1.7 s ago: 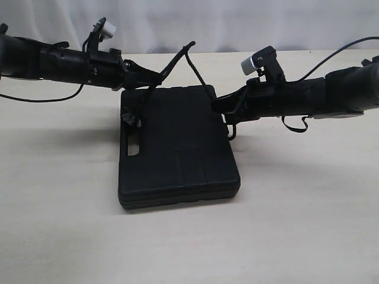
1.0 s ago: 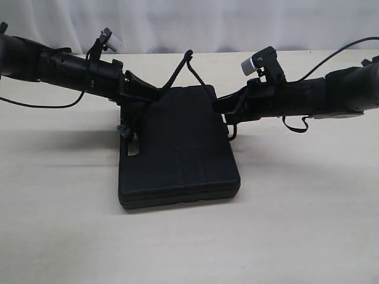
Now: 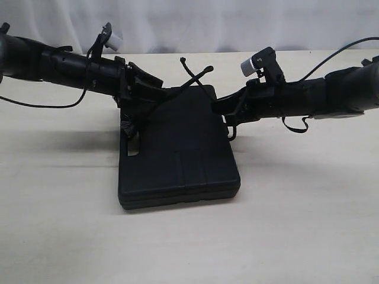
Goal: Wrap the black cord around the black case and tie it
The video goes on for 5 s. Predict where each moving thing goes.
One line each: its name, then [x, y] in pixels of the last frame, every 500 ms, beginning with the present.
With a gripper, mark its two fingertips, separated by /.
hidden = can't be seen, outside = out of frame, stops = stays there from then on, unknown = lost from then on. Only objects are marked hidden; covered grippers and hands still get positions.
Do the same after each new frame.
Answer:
black cord: [181, 99] [181, 99] [181, 99] [181, 101] [179, 92] [176, 91] [173, 90] [175, 90] [176, 91] [175, 91] [177, 96]
robot's left gripper: [164, 87]/[169, 99] [186, 97]/[193, 114] [178, 79]/[187, 96] [181, 94]/[182, 95] [170, 77]/[171, 78] [155, 68]/[155, 68] [160, 67]/[161, 68] [175, 81]/[175, 81] [172, 97]/[172, 97] [175, 99]/[175, 100] [177, 91]/[177, 91]
robot's right gripper: [212, 108]/[213, 107] [212, 108]/[213, 107] [212, 108]/[213, 107] [212, 108]/[213, 107] [212, 108]/[213, 107] [208, 114]/[209, 113] [202, 115]/[204, 114] [201, 103]/[202, 102] [198, 92]/[200, 91] [200, 82]/[201, 81] [196, 98]/[198, 97]

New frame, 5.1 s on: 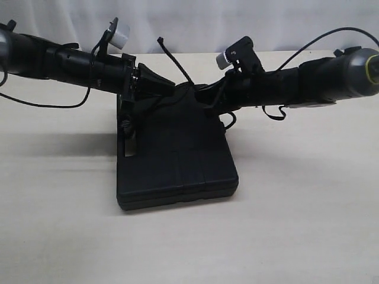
black cord: [177, 97] [175, 99] [175, 100] [175, 97] [176, 95] [178, 94] [177, 92] [174, 93] [174, 96] [175, 99] [184, 92]
robot's left gripper: [177, 91]/[177, 92] [165, 83]/[165, 84] [162, 78]/[162, 78] [161, 78]/[161, 79] [174, 79]/[175, 80] [174, 74]/[175, 75] [173, 73]/[173, 74] [173, 74]/[174, 75] [170, 74]/[171, 75] [175, 82]/[176, 83] [179, 67]/[180, 68]
robot's right gripper: [196, 98]/[198, 96] [211, 117]/[213, 115] [223, 123]/[224, 122] [216, 124]/[218, 123] [216, 119]/[218, 118] [224, 107]/[226, 106] [224, 106]/[226, 105] [198, 112]/[200, 111] [198, 128]/[199, 126] [199, 127]/[200, 125] [197, 106]/[213, 93]

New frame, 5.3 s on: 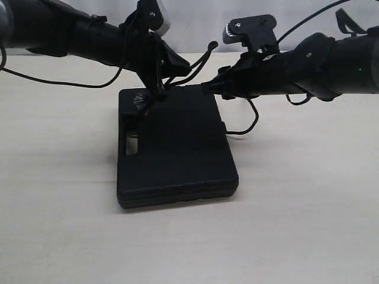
robot's left gripper: [190, 70]/[191, 71] [179, 65]/[180, 66] [182, 69]/[182, 70] [182, 71]/[182, 72] [183, 71]/[183, 72] [183, 71]/[183, 72] [183, 69]/[183, 70] [183, 69]/[183, 70] [183, 68]/[183, 69] [186, 70]/[186, 71] [181, 64]/[181, 65]
robot's right gripper: [213, 85]/[234, 81] [228, 80]/[231, 80] [216, 78]/[221, 77] [226, 82]/[228, 81] [205, 76]/[213, 80] [176, 85]/[183, 85] [200, 89]/[209, 90] [189, 76]/[203, 79] [185, 71]/[197, 76] [194, 85]/[212, 87] [199, 88]/[218, 88]

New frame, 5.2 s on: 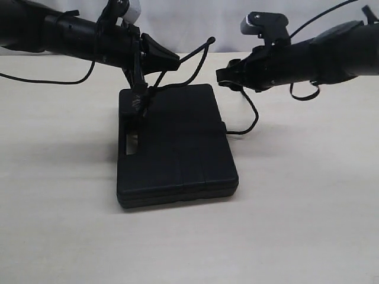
black cord: [189, 85] [189, 85] [189, 85] [182, 85] [173, 86] [177, 88] [180, 93] [184, 101] [184, 103] stops
robot's left gripper: [181, 64]/[181, 65] [181, 64]/[181, 65] [181, 64]/[181, 65] [171, 56]/[171, 57] [161, 59]/[162, 59] [174, 63]/[174, 64] [182, 81]/[182, 81] [177, 58]/[188, 89] [148, 46]/[172, 48] [147, 48]/[171, 52] [147, 49]/[171, 53]
robot's right gripper: [217, 81]/[238, 80] [254, 105]/[276, 105] [249, 115]/[257, 114] [249, 109]/[251, 108] [226, 108]/[228, 106] [216, 108]/[217, 106] [215, 95]/[217, 93] [214, 95]/[219, 92] [203, 96]/[209, 93] [195, 55]/[220, 51] [184, 82]/[203, 78]

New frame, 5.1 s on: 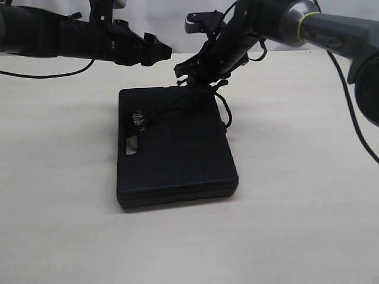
black plastic case: [175, 146] [175, 146] [175, 146] [173, 145] [173, 145] [175, 148] [173, 151] [171, 152] [171, 152] [172, 153] [176, 156]
black cord: [185, 105] [185, 105] [186, 99] [188, 92] [210, 97] [221, 105] [226, 116] [227, 122] [227, 122] [228, 121] [240, 120]
robot's left gripper: [147, 49]/[171, 53] [147, 49]/[171, 53] [152, 50]/[175, 57] [181, 82]/[187, 106] [176, 113]/[176, 114] [165, 116]/[165, 117] [163, 127]/[163, 128] [160, 123]/[160, 124] [161, 121]/[161, 122] [163, 104]/[167, 129] [190, 111]/[191, 113]
robot's right gripper: [187, 85]/[202, 82] [193, 84]/[195, 83] [192, 58]/[194, 58] [202, 37]/[204, 36] [283, 45]/[286, 44] [304, 26]/[307, 26] [353, 104]/[355, 104] [294, 109]/[324, 94] [252, 136]/[261, 124] [259, 117]/[260, 115] [263, 91]/[265, 90]

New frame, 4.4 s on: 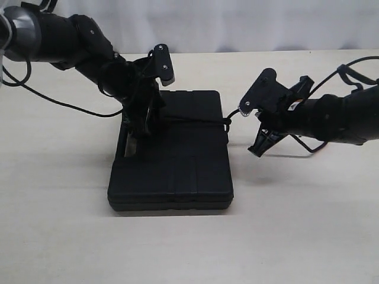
black plastic case: [171, 152] [175, 156] [177, 159] [178, 159] [176, 157] [174, 156] stops
black cord: [226, 121] [237, 120] [242, 120] [242, 121] [240, 118] [246, 123] [250, 125] [250, 123] [248, 121] [246, 122] [243, 124]
robot's left gripper: [163, 109]/[166, 131] [189, 103]/[191, 113] [203, 105]/[204, 117] [211, 118]/[211, 124] [197, 125]/[197, 126] [190, 122]/[190, 123] [189, 126]/[189, 127] [188, 124]/[188, 125] [187, 124]/[187, 125] [189, 121]/[189, 127] [195, 95]/[196, 112]
robot's right gripper: [259, 116]/[260, 114] [262, 96]/[263, 94] [264, 91]/[266, 89] [264, 91]/[266, 89] [271, 84]/[273, 83] [308, 119]/[309, 118] [339, 132]/[341, 131] [336, 131]/[369, 126] [337, 123]/[372, 118] [283, 112]/[293, 106] [276, 127]/[278, 126]

